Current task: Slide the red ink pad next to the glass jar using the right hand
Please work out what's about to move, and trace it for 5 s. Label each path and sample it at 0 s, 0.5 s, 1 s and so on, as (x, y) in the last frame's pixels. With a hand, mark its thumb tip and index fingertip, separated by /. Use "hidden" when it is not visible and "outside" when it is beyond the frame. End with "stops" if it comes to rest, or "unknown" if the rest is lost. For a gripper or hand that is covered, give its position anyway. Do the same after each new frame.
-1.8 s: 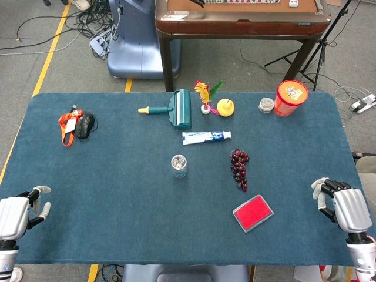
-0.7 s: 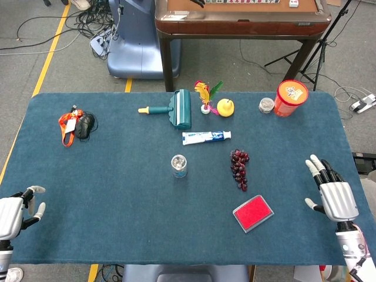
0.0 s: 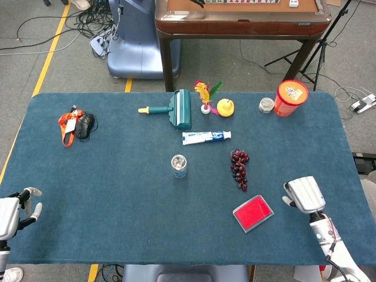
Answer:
red ink pad: (253, 214) (253, 214) (253, 214) (244, 216) (237, 218) (235, 219) (230, 220) (223, 222) stops
left hand: (40, 204)/(41, 194) (40, 204)/(41, 196) (39, 205)/(40, 196) (39, 205)/(39, 197) (38, 205)/(38, 197) (37, 205)/(38, 197) (37, 205)/(37, 197) (36, 205)/(37, 197) (36, 205)/(36, 197) stops
right hand: (283, 197)/(286, 187) (277, 203)/(278, 193) (273, 208)/(273, 197) (262, 210)/(261, 200) (253, 211)/(252, 201) (257, 210)/(256, 200) (250, 211)/(249, 201) (240, 211)/(239, 200) (236, 220)/(234, 210) (227, 233)/(224, 223) (224, 239)/(220, 229)

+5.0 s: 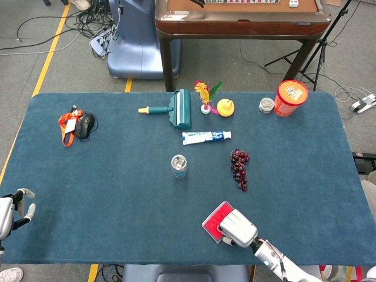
red ink pad: (222, 222) (222, 218) (220, 210) (219, 204) (219, 203) (218, 203) (216, 199) (214, 192) (213, 190) stops
right hand: (224, 239)/(220, 229) (223, 234)/(220, 223) (221, 225)/(218, 214) (220, 219)/(217, 208) (220, 216)/(218, 206) (222, 214)/(219, 204) (219, 210)/(217, 199) (215, 202)/(214, 190) (212, 196)/(210, 184) (213, 203)/(212, 192) (214, 201)/(213, 190)

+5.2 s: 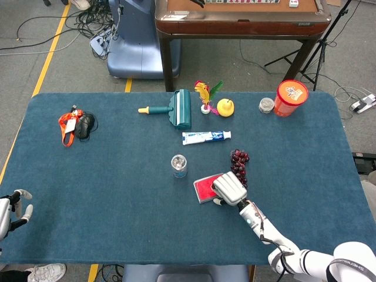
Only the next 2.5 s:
red ink pad: (212, 188) (210, 182) (210, 179) stops
right hand: (214, 200)/(213, 187) (212, 194)/(211, 181) (212, 189)/(212, 176) (213, 184)/(213, 173) (239, 190)/(239, 176) (303, 206)/(307, 196)

